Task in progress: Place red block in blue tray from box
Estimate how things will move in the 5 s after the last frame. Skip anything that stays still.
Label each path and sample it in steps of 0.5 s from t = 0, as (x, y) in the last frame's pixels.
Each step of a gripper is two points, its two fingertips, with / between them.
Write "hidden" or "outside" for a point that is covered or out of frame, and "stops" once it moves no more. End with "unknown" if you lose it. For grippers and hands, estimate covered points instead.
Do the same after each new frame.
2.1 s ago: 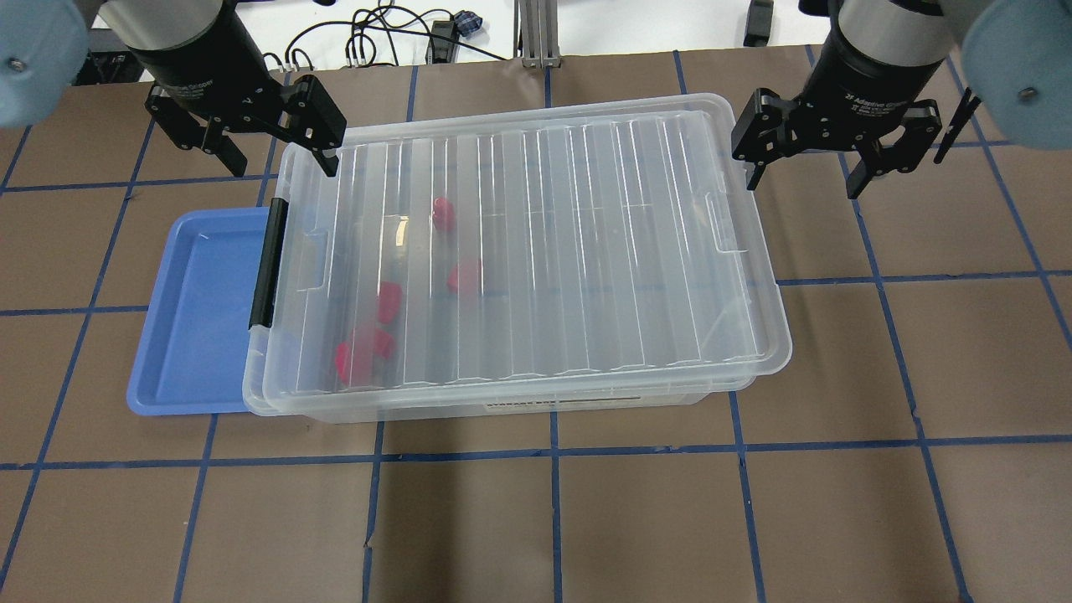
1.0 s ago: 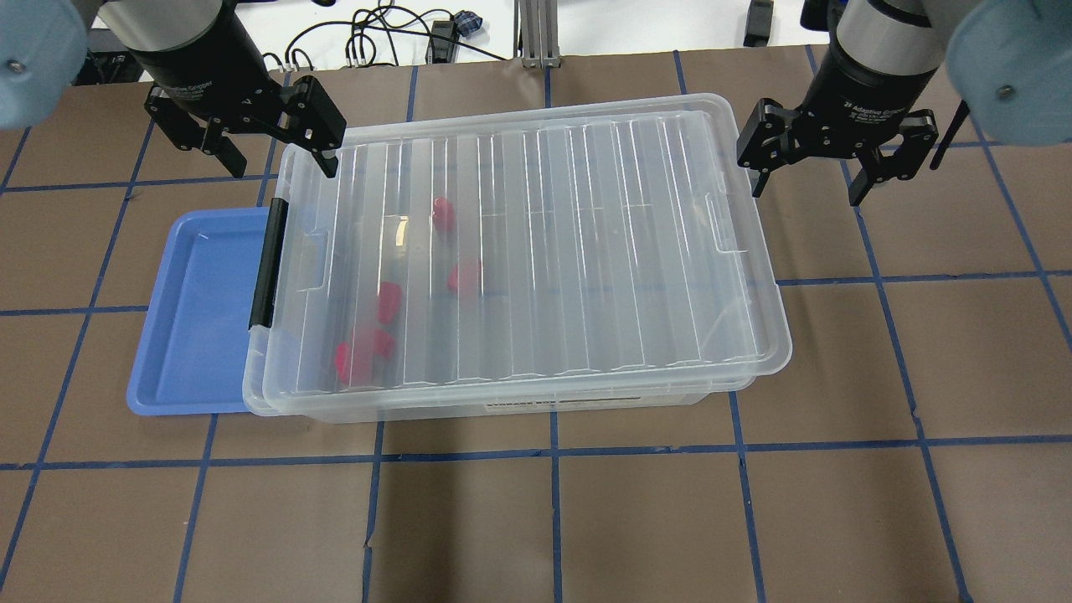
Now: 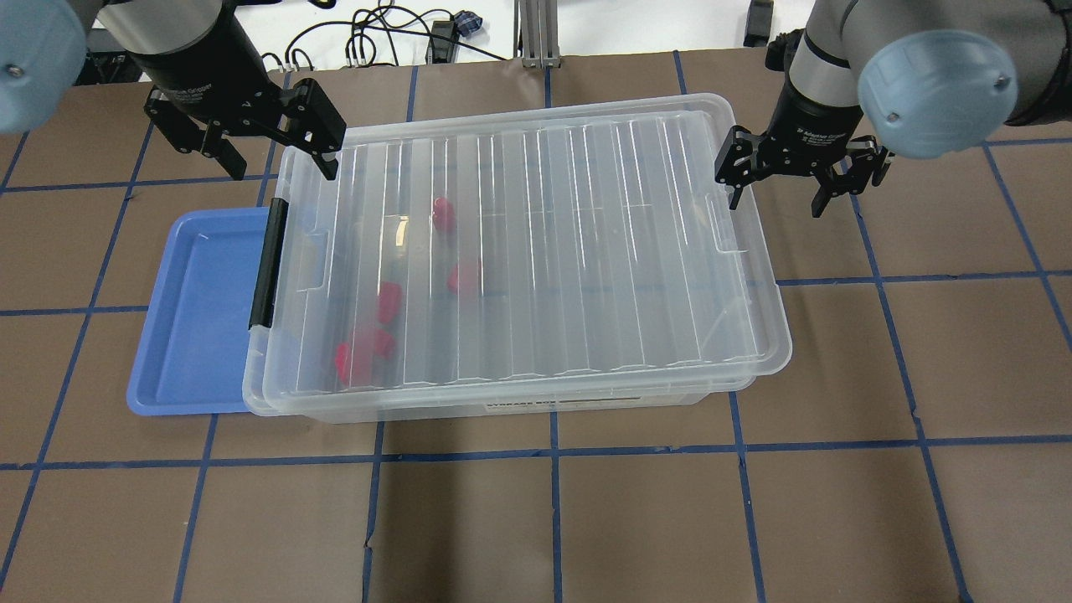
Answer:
clear plastic box lid: (519, 253) (522, 252) (524, 251) (535, 251) (571, 249) (618, 246) (642, 244) (666, 242) (689, 240) (695, 240) (700, 241)
robot's left gripper: (247, 174)/(331, 172) (247, 175)/(331, 174) (246, 175)/(330, 174) (245, 176)/(330, 174) (245, 176)/(329, 174) (244, 176)/(329, 175) (244, 175)/(329, 174) (244, 175)/(329, 174) (256, 180)/(337, 179) (294, 224)/(365, 222) (332, 249)/(395, 245)
robot's right gripper: (735, 204)/(811, 212) (731, 216)/(804, 224) (740, 218)/(813, 226) (756, 214)/(829, 220) (786, 208)/(859, 213) (832, 203)/(905, 205) (878, 200)/(951, 200) (897, 198)/(971, 196) (908, 198)/(983, 195) (919, 197)/(995, 196) (923, 183)/(1001, 182)

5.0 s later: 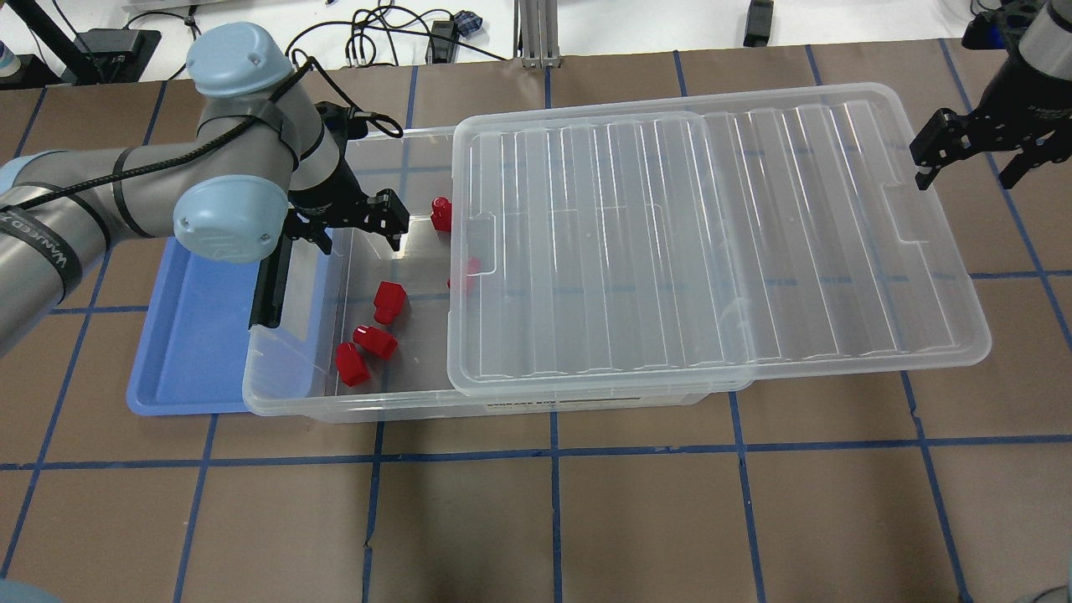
red block: (389, 301) (389, 301) (389, 301) (389, 301) (388, 297) (385, 286) (366, 252) (323, 230) (211, 241) (196, 291) (217, 312)
robot's left gripper: (332, 249)/(394, 245) (349, 270)/(409, 266) (358, 280)/(416, 277) (361, 296)/(417, 294) (364, 309)/(417, 308) (380, 293)/(401, 293) (366, 257)/(389, 256) (319, 233)/(344, 232) (213, 245)/(238, 243) (196, 298)/(217, 295) (215, 318)/(235, 316)
robot's right gripper: (923, 183)/(1001, 182) (927, 168)/(1012, 167) (912, 160)/(1000, 156) (906, 163)/(993, 159) (904, 166)/(991, 162) (903, 171)/(989, 167) (901, 175)/(987, 171) (899, 180)/(984, 176) (900, 182)/(985, 178) (905, 180)/(989, 177) (929, 169)/(1015, 166)

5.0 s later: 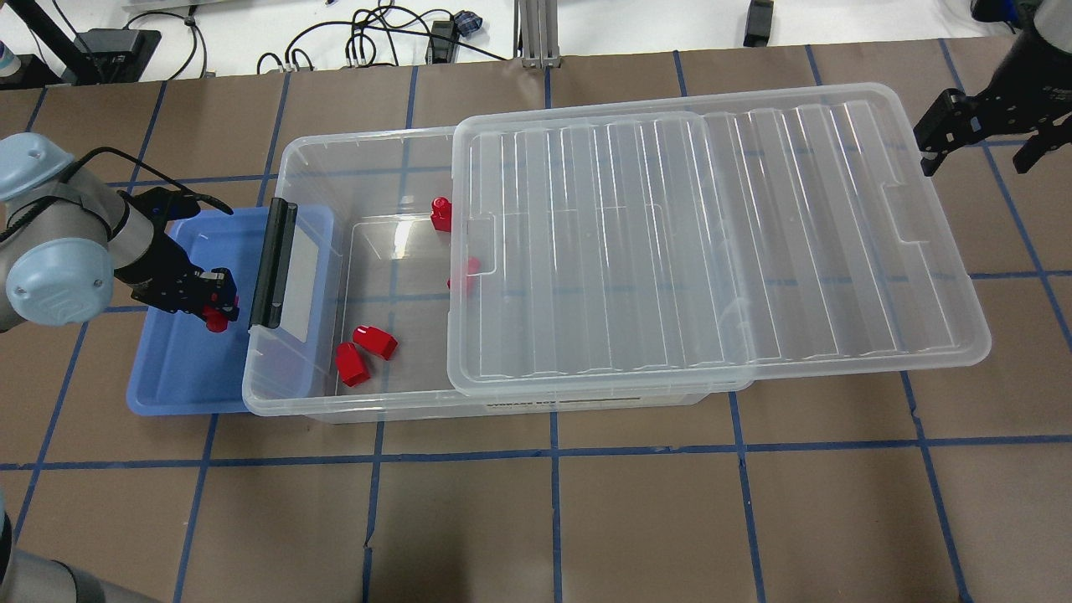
clear plastic box lid: (700, 241) (700, 241) (700, 241) (700, 241) (697, 242) (683, 245) (652, 247) (621, 248) (591, 250) (561, 251) (539, 252)
red block: (216, 312) (233, 326) stops
robot's left gripper: (215, 318)/(235, 316) (195, 309)/(228, 307) (154, 252)/(219, 250) (222, 189)/(297, 193) (258, 194)/(338, 206) (241, 208)/(321, 217) (233, 206)/(313, 214) (228, 198)/(309, 205) stops
robot's right gripper: (929, 169)/(1014, 167) (959, 173)/(1042, 172) (950, 183)/(1029, 182) (947, 186)/(1025, 185) (937, 205)/(1013, 205) (929, 209)/(1004, 209) (907, 212)/(980, 215) (865, 209)/(938, 214) (827, 207)/(899, 213) (800, 206)/(873, 213) (775, 209)/(847, 214)

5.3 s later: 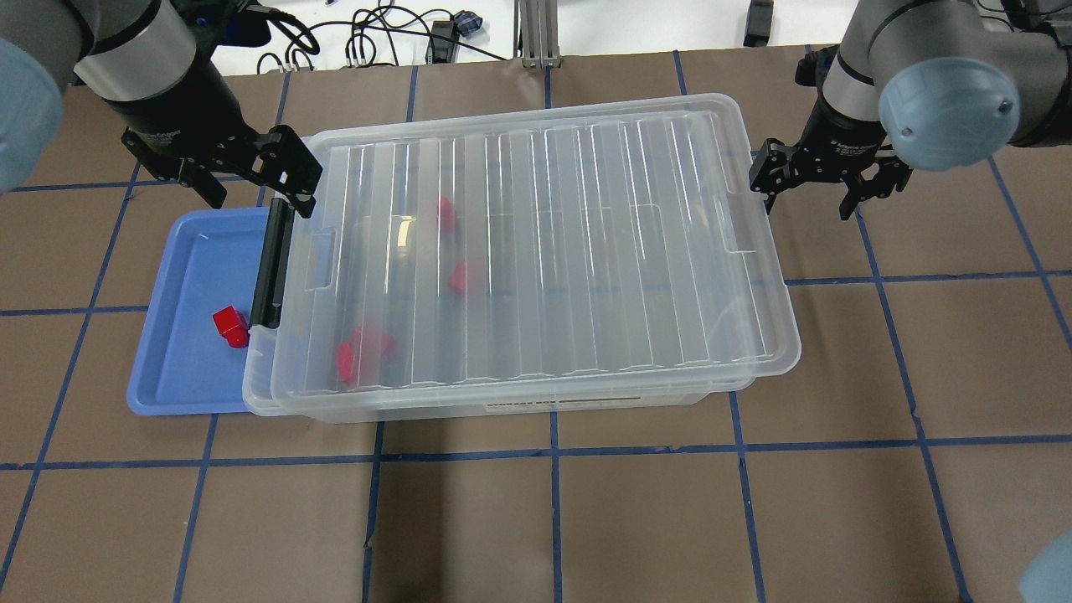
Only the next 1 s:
robot's right gripper: (768, 209)/(840, 214) (766, 206)/(838, 211) (788, 165)/(867, 170)

